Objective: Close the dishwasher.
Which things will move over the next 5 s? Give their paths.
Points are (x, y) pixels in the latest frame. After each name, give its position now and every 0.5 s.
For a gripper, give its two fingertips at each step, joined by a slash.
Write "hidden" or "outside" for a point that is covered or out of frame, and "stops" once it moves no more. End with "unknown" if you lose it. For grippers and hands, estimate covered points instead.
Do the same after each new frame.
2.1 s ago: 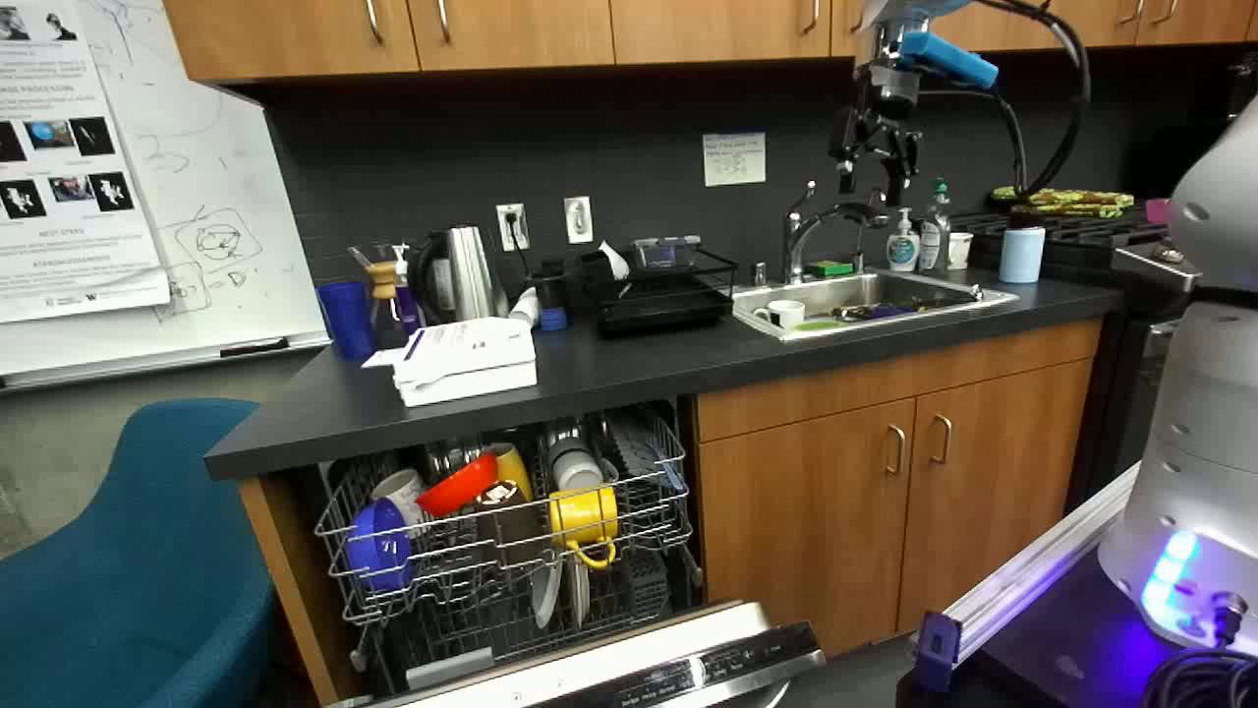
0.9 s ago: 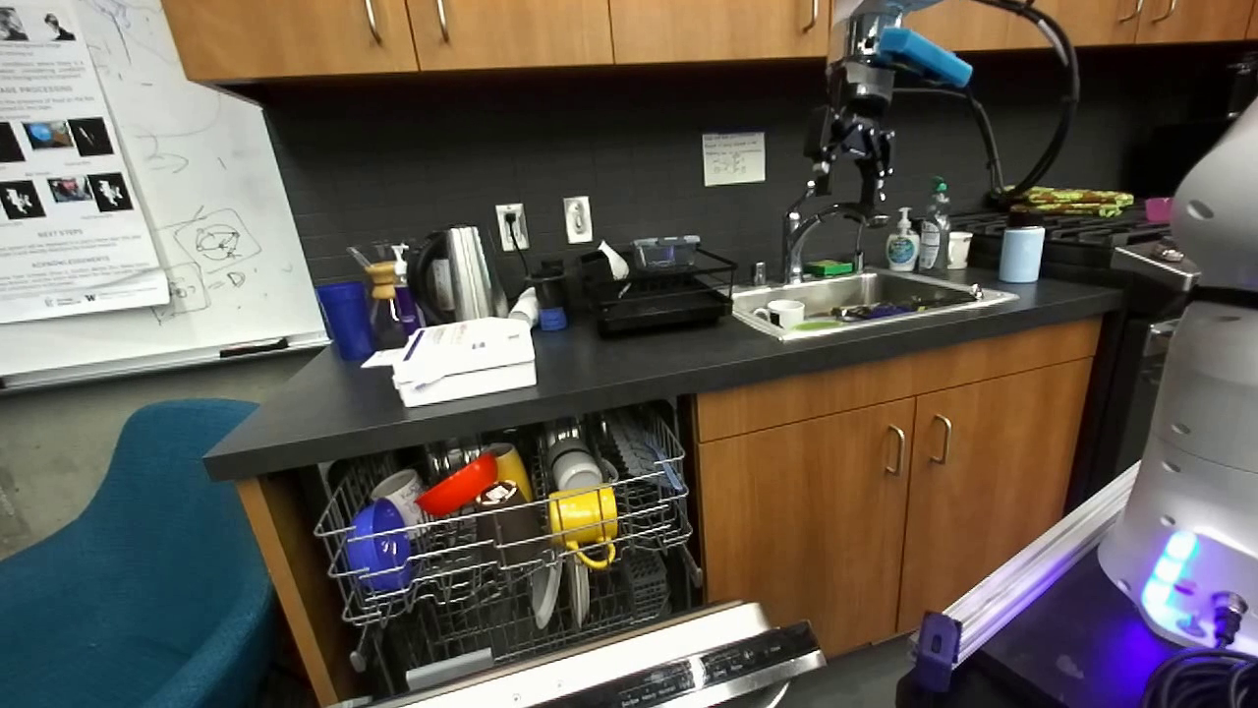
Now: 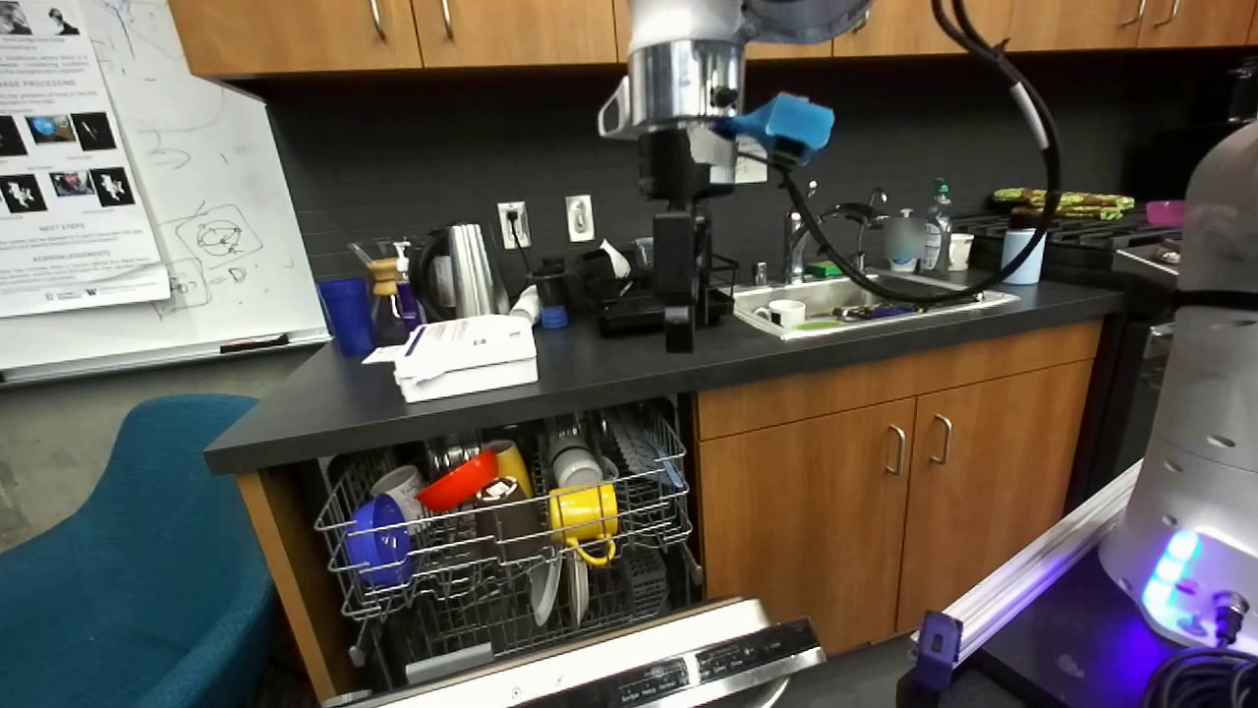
gripper: (693, 329)/(680, 351) (624, 430)/(640, 482) (572, 527)/(597, 594) (578, 588)/(598, 670) (594, 638)/outside (611, 694)/outside outside outside outside outside outside

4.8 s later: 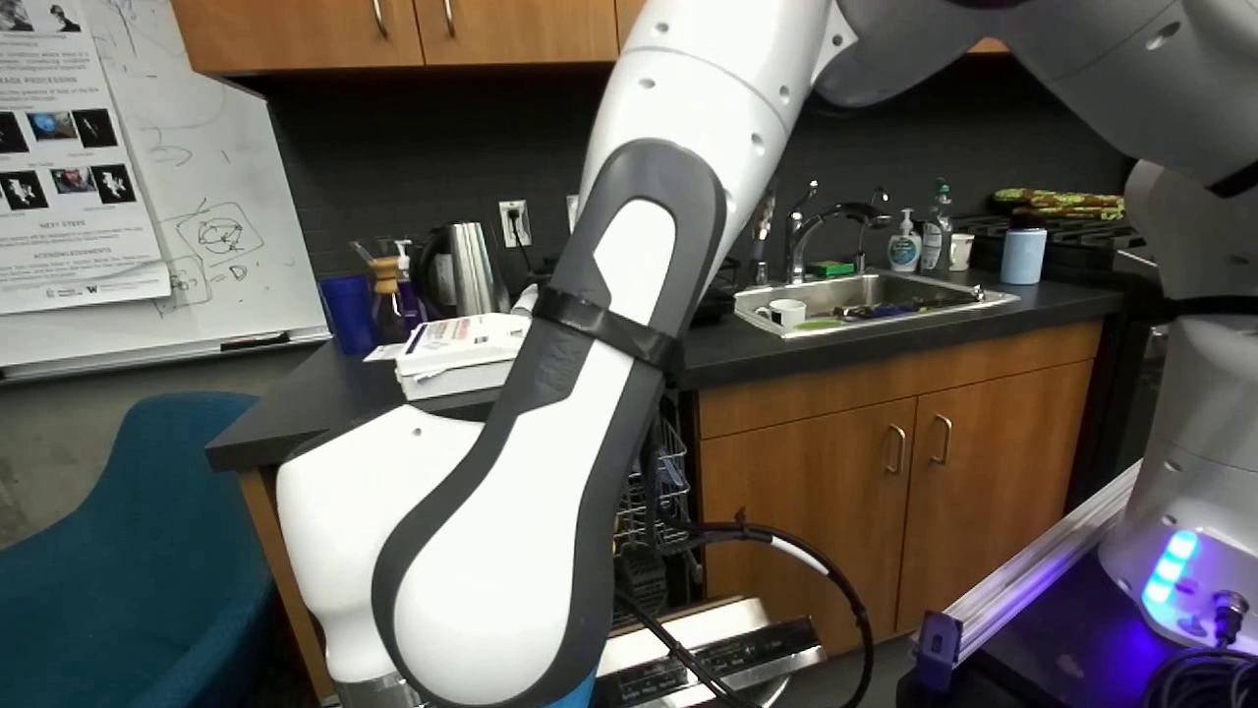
stainless steel dishwasher door: (600, 680) (600, 680) (600, 680) (577, 673) (535, 653) (512, 629) (509, 605) (511, 589) (513, 574) stops
grey wire rack with dishes: (503, 515) (503, 515) (503, 515) (503, 515) (503, 515) (503, 501) (505, 481) hidden hidden hidden hidden
gripper: outside outside outside outside (492, 660)/outside (489, 592)/(454, 664) (483, 534)/(456, 600) (495, 472)/(480, 527) (504, 481)/(486, 538) (515, 496)/(494, 559) (571, 482)/(554, 545)

